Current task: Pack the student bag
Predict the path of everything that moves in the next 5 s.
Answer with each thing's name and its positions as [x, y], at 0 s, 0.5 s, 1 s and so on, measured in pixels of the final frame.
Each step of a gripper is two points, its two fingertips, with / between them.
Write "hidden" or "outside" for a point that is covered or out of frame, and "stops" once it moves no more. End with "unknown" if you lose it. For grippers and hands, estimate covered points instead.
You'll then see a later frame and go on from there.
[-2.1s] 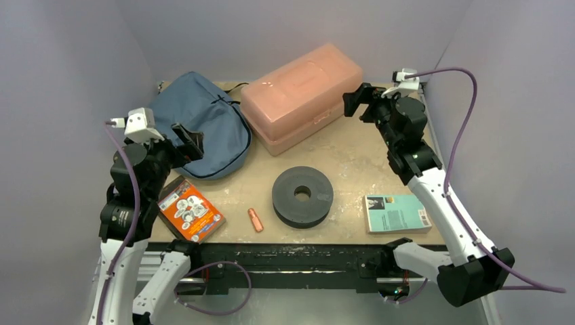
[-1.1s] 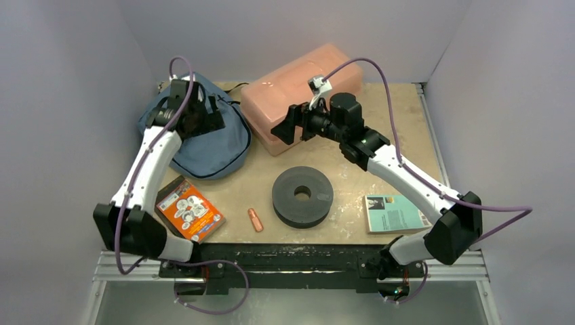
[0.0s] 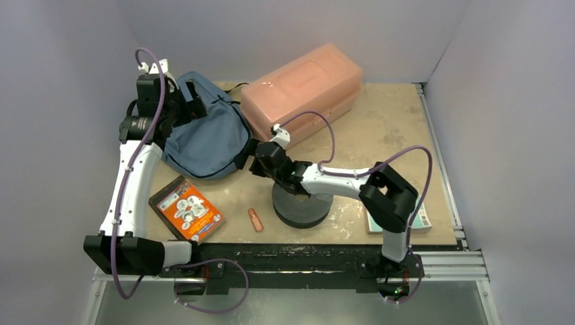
blue backpack: [199, 127] [199, 127] [197, 125] [189, 131] [178, 141] [182, 139] [184, 140] [180, 142] [179, 145] [183, 139] [187, 135]
robot's left gripper: [177, 115]/[205, 106] [190, 115]/[217, 108] [193, 115]/[219, 109] [190, 128]/[217, 121] [183, 193]/[207, 177] [200, 183]/[217, 170] [206, 174]/[207, 173] [196, 176]/[198, 175] [199, 180]/[201, 180] [200, 175]/[202, 175] [187, 156]/[198, 152]
robot's right gripper: [235, 158]/[257, 165] [226, 157]/[248, 164] [225, 157]/[237, 160] [220, 140]/[220, 140] [213, 145]/[213, 145] [223, 149]/[223, 149] [220, 161]/[220, 161] [227, 170]/[235, 154] [229, 178]/[231, 161] [227, 160]/[227, 160] [219, 157]/[219, 156]

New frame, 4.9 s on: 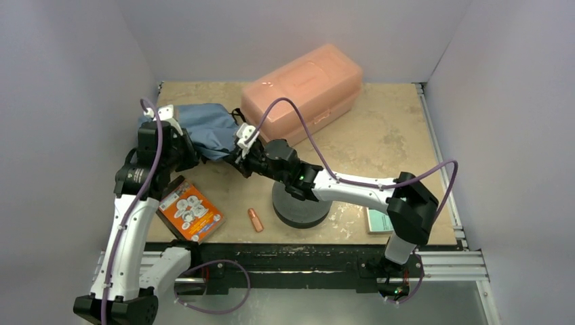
blue backpack: [187, 135] [189, 139] [190, 143] [192, 146] [193, 148] [193, 149] [193, 150] [193, 150] [195, 149] [196, 151] [195, 156]
robot's left gripper: [194, 154]/[199, 153] [179, 188]/[199, 166] [189, 175]/[205, 156] [184, 173]/[185, 172] [184, 175]/[185, 175] [187, 177]/[188, 177] [188, 179]/[189, 178] [188, 179]/[190, 179] [185, 178]/[186, 177] [180, 184]/[180, 183] [177, 188]/[180, 185]
robot's right gripper: [223, 158]/[223, 158] [208, 162]/[208, 162] [208, 170]/[208, 170] [216, 177]/[224, 163] [240, 159]/[246, 148] [242, 174]/[246, 163] [240, 168]/[244, 157] [237, 165]/[238, 160] [238, 165]/[238, 165] [234, 183]/[234, 183] [234, 187]/[234, 187]

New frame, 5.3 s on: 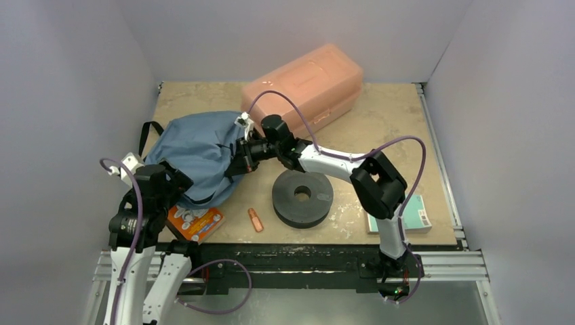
blue backpack: [194, 159] [193, 146] [197, 141] [199, 143] [199, 144] [199, 144] [201, 144] [202, 145] [199, 141] [197, 139] [203, 143]
robot's left gripper: [165, 197]/[186, 176] [179, 191]/[202, 176] [194, 181]/[195, 181] [193, 182]/[193, 182] [194, 180]/[195, 179] [198, 182]/[199, 182] [201, 184]/[202, 184] [205, 185]/[205, 185] [200, 187]/[213, 179] [195, 174]/[212, 168] [184, 173]/[206, 164]
robot's right gripper: [225, 174]/[225, 174] [226, 149]/[226, 149] [232, 146]/[232, 146] [229, 179]/[229, 179] [235, 170]/[235, 170] [223, 185]/[224, 184] [234, 165]/[242, 164] [233, 161]/[240, 162] [228, 146]/[228, 146] [218, 126]/[218, 126] [220, 124]/[220, 124]

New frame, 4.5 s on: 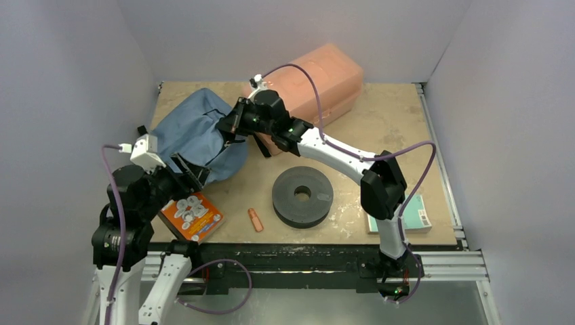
blue backpack: [197, 139] [203, 143] [204, 148] [205, 148] [205, 148] [204, 148] [203, 147] [201, 147] [198, 145] stops
robot's left gripper: [192, 174]/[210, 167] [185, 168]/[206, 158] [198, 133]/[216, 116] [212, 134]/[226, 122] [221, 129]/[221, 128] [213, 126]/[213, 126] [213, 126]/[213, 126] [210, 127]/[210, 127] [201, 121]/[201, 120] [199, 126]/[200, 126] [200, 126]/[200, 126]
robot's right gripper: [218, 126]/[218, 126] [220, 124]/[220, 124] [219, 131]/[219, 131] [220, 132]/[220, 132] [219, 137]/[220, 134] [230, 137]/[236, 123] [232, 153]/[235, 138] [233, 153]/[233, 153] [229, 152]/[229, 152] [234, 143]/[234, 143] [226, 143]/[235, 134]

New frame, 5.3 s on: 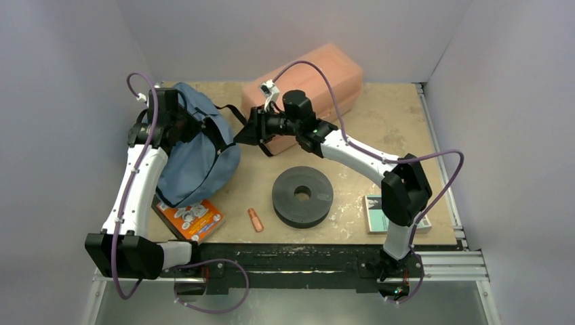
blue backpack: [194, 146] [194, 146] [194, 146] [194, 146] [194, 146] [194, 146] [196, 148] [195, 149] [194, 147] [193, 144] [191, 131]
robot's left gripper: [202, 126]/[202, 126] [203, 127]/[204, 126] [203, 127]/[204, 126] [203, 127]/[204, 126] [203, 126]/[204, 126] [203, 126]/[204, 126] [204, 127]/[204, 126] [205, 147]/[219, 137] [221, 141]/[233, 135] [214, 118]/[215, 117] [198, 105]/[199, 104]
robot's right gripper: [234, 140]/[241, 137] [229, 143]/[235, 139] [231, 150]/[235, 146] [229, 152]/[233, 148] [229, 151]/[232, 148] [228, 147]/[231, 144] [225, 147]/[225, 147] [224, 148]/[224, 148] [224, 147]/[224, 147] [218, 165]/[218, 165] [214, 173]/[214, 173]

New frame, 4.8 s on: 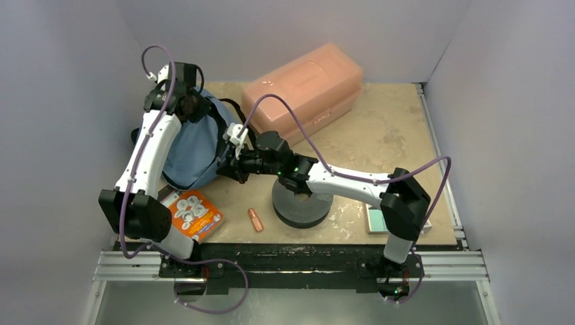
blue backpack: [191, 142] [190, 107] [197, 123] [218, 138] [217, 141] [217, 141] [212, 126] [199, 122] [195, 126] [226, 144] [223, 143]
robot's left gripper: [204, 111]/[205, 110] [170, 76]/[171, 75] [173, 75]/[173, 73] [175, 101]/[185, 77] [210, 79]/[228, 61] [233, 78]/[237, 75] [200, 54]/[200, 54] [163, 47]/[163, 46] [148, 51]/[148, 50] [131, 43]/[131, 43] [230, 94]/[249, 90]
robot's right gripper: [216, 174]/[216, 174] [213, 133]/[213, 133] [222, 74]/[222, 74] [215, 86]/[215, 86] [215, 88]/[215, 88] [216, 90]/[216, 90] [218, 96]/[218, 96] [218, 133]/[218, 133] [202, 155]/[202, 155] [204, 192]/[204, 192] [216, 191]/[216, 191]

